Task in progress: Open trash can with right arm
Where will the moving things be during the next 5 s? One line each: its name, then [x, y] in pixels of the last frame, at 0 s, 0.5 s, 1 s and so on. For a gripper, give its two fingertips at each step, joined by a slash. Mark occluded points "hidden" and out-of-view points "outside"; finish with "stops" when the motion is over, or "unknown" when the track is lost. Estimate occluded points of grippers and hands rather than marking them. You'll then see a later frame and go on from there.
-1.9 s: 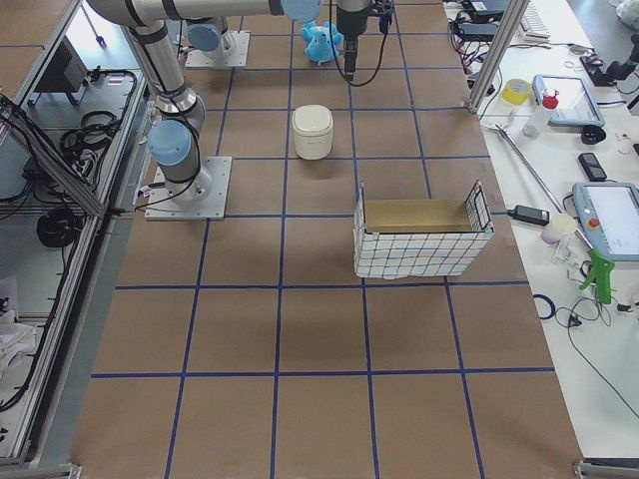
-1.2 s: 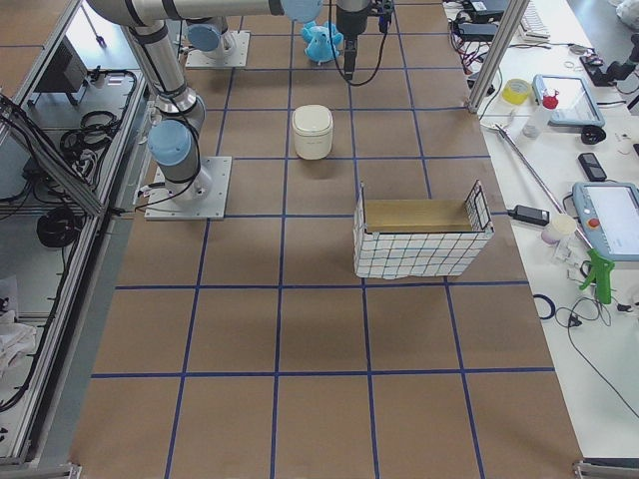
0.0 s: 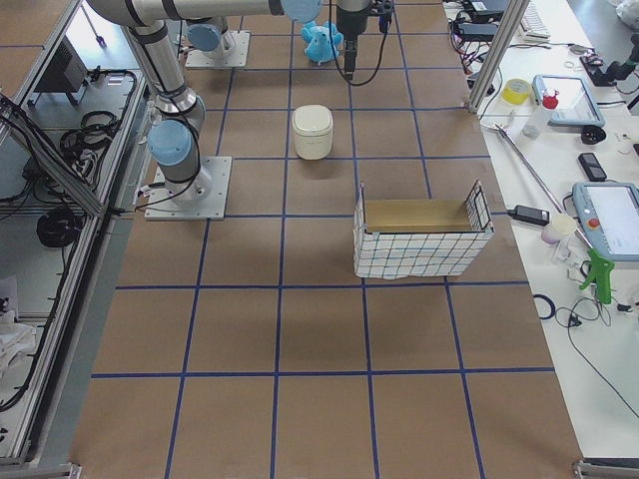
robot's right gripper: [350, 58]/[349, 79] [350, 58]/[349, 79] [349, 52]/[345, 72] [337, 50]/[334, 64] [325, 64]/[325, 64] [315, 81]/[315, 81] [317, 100]/[317, 100] [308, 113]/[308, 113] [306, 115]/[306, 115] [312, 117]/[312, 117] [308, 121]/[308, 121]

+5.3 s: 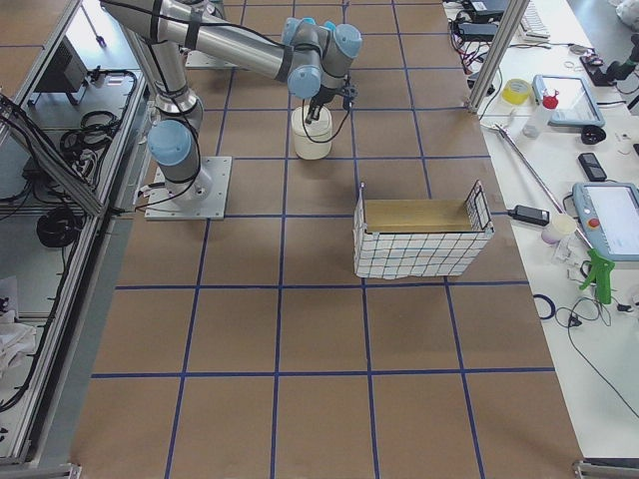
robot's right gripper: [307, 123]/[307, 123] [309, 120]/[309, 120] [312, 103]/[312, 103] [321, 81]/[321, 81] [346, 74]/[346, 77] [361, 63]/[362, 80] [365, 61]/[366, 80] [361, 63]/[362, 82] [354, 67]/[355, 86] [347, 68]/[349, 87] [349, 72]/[350, 91]

